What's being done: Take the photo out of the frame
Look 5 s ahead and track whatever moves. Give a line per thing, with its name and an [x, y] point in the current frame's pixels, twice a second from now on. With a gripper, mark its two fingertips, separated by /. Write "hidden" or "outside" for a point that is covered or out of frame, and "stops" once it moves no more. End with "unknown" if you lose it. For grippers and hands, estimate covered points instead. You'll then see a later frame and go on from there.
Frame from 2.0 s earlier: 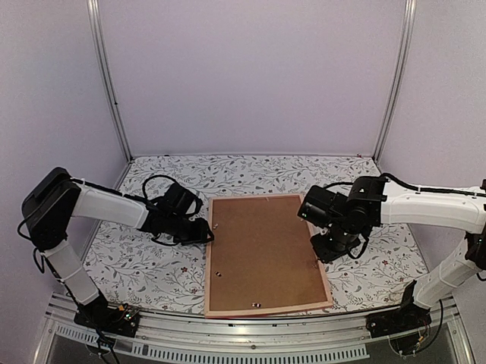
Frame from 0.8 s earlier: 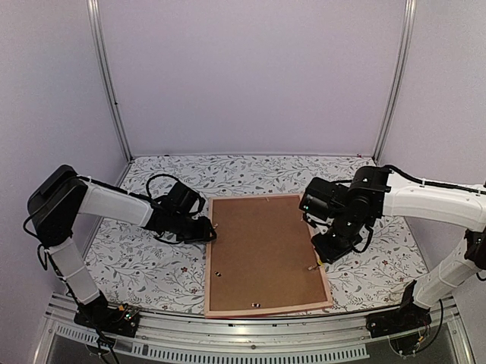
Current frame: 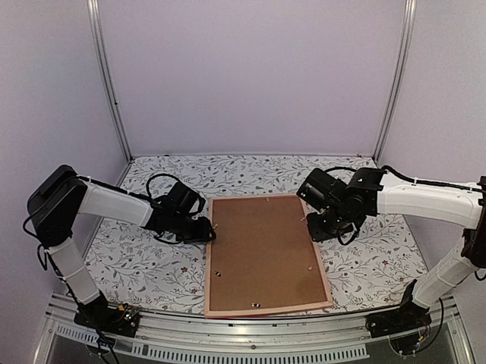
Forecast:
yellow screwdriver: [311, 221] hidden hidden hidden hidden hidden hidden hidden hidden hidden [273, 200]
robot's right gripper: [317, 232]/[322, 231] [312, 226]/[317, 226] [312, 227]/[317, 226] [310, 222]/[315, 222] [308, 219]/[312, 218] [305, 217]/[310, 216] [299, 210]/[304, 210] [289, 207]/[294, 206] [284, 203]/[289, 203] [277, 201]/[281, 200] [273, 201]/[278, 200]

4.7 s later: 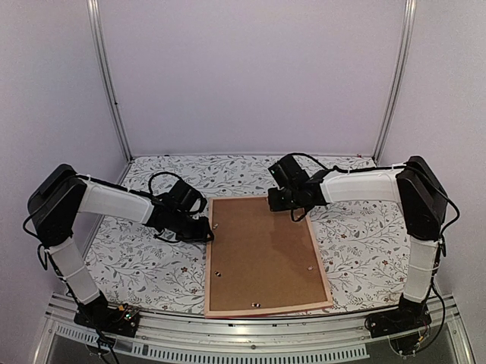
yellow screwdriver: hidden [273, 200] [273, 200] [265, 202] [244, 208] [231, 218] [227, 222] [228, 223] [237, 223] [266, 214] [316, 201]
robot's left gripper: [207, 238]/[213, 238] [207, 238]/[213, 238] [207, 238]/[213, 238] [206, 235]/[213, 234] [192, 231]/[199, 229] [193, 230]/[199, 228] [193, 231]/[200, 228] [193, 231]/[200, 229] [194, 231]/[200, 229] [202, 234]/[210, 232] [210, 233]/[218, 231]
robot's right gripper: [275, 200]/[279, 200] [271, 201]/[276, 200] [271, 201]/[275, 201] [265, 204]/[270, 203] [240, 210]/[244, 209] [229, 222]/[234, 220] [225, 224]/[230, 223] [228, 225]/[232, 224] [233, 226]/[237, 225] [262, 215]/[266, 214] [322, 200]/[327, 200]

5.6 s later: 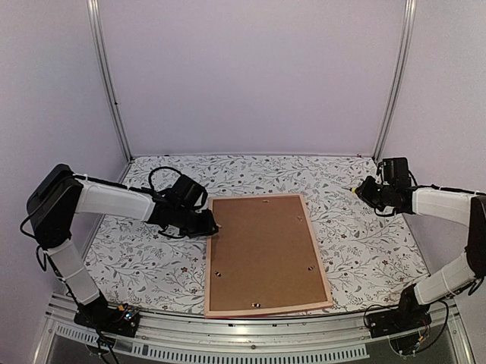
yellow screwdriver: [358, 191] [359, 195] [357, 199] [347, 210] [339, 217] [341, 218] [345, 217] [360, 209] stops
robot's left gripper: [209, 231]/[218, 230] [204, 224]/[213, 222] [201, 226]/[210, 225] [202, 226]/[210, 225] [202, 226]/[210, 224] [202, 225]/[211, 224] [202, 225]/[211, 224] [202, 225]/[211, 224] [202, 225]/[211, 224] [201, 223]/[210, 221] [205, 223]/[218, 222]
robot's right gripper: [357, 191]/[360, 193] [360, 192]/[362, 195] [357, 197]/[359, 200] [356, 207]/[362, 214] [343, 210]/[355, 219] [333, 215]/[346, 219] [344, 218]/[348, 219] [362, 210]/[366, 211] [359, 210]/[367, 211] [359, 203]/[370, 205] [321, 214]/[332, 214]

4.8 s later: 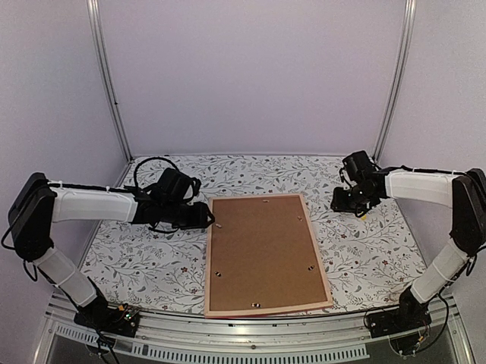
pink picture frame: [263, 253] [263, 253] [263, 253] [258, 245] [252, 234] [255, 225] [256, 224] [256, 222] [251, 215] [239, 201] [237, 188]
brown backing board: [263, 253] [263, 253] [263, 253] [258, 244] [252, 233] [254, 224] [255, 222] [255, 221] [250, 214] [237, 200] [234, 186]
robot's left gripper: [202, 221]/[214, 220] [217, 226]/[230, 228] [213, 235]/[229, 240] [220, 242]/[240, 252] [235, 241]/[258, 263] [258, 260]/[276, 290] [256, 251]/[269, 278] [258, 257]/[262, 267] [255, 257]/[258, 263] [243, 232]/[248, 237] [240, 212]/[245, 217]
robot's right gripper: [332, 206]/[343, 207] [306, 231]/[316, 230] [308, 243]/[316, 243] [307, 238]/[311, 238] [299, 221]/[302, 221] [301, 209]/[304, 209] [303, 208]/[306, 208] [302, 207]/[305, 207] [298, 202]/[307, 202] [288, 172]/[313, 177] [302, 155]/[328, 162]

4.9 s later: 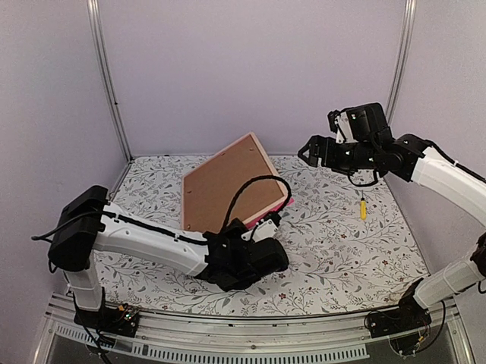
pink picture frame: [232, 193] [252, 172] [219, 167] [184, 192] [187, 209] [189, 222] [189, 222] [189, 222] [189, 222] [190, 221] [193, 214]
brown backing board: [229, 192] [249, 170] hidden hidden hidden hidden hidden hidden hidden hidden hidden
landscape photo with white border: hidden hidden hidden [184, 194] [187, 209] [189, 221] [189, 221] [189, 221] [189, 221] [190, 220] [193, 214]
robot's left gripper: [236, 220]/[241, 225] [248, 192]/[255, 197] [209, 176]/[217, 175] [163, 214]/[165, 209] [162, 240]/[162, 233] [150, 272]/[159, 242] [147, 225]/[175, 210] [138, 200]/[164, 190] [139, 200]/[159, 193] [143, 203]/[157, 200] [147, 201]/[152, 201]
robot's right gripper: [299, 154]/[325, 161] [311, 162]/[337, 169] [311, 176]/[335, 184] [295, 194]/[316, 203] [288, 206]/[309, 214] [286, 208]/[307, 217] [282, 208]/[303, 215] [262, 211]/[286, 216] [239, 211]/[261, 213] [228, 217]/[248, 216] [229, 218]/[243, 218]

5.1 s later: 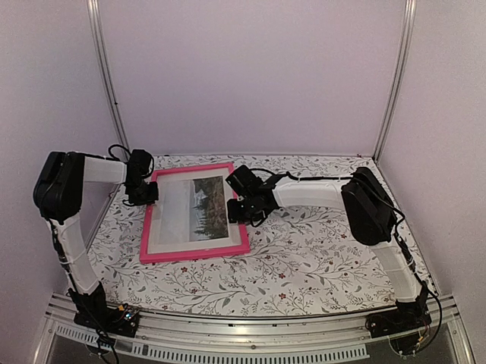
pink picture frame: [194, 212] [192, 212] [196, 211] [213, 210] [246, 214] [277, 219] [291, 221] [305, 224] [310, 227] stops
robot's left gripper: [147, 202]/[152, 201] [145, 200]/[150, 200] [146, 199]/[151, 198] [159, 199]/[164, 198] [195, 204]/[200, 203] [226, 206]/[232, 205] [249, 213]/[254, 212] [252, 214]/[257, 212] [256, 211]/[266, 208] [248, 207]/[267, 202] [205, 205]/[226, 197]
robot's right gripper: [228, 218]/[243, 217] [233, 219]/[242, 218] [238, 217]/[244, 216] [247, 218]/[261, 215] [275, 210]/[302, 207] [302, 186]/[332, 187] [311, 187]/[341, 188] [312, 188]/[342, 189] [311, 189]/[342, 190] [305, 189]/[335, 191] [279, 196]/[305, 200]

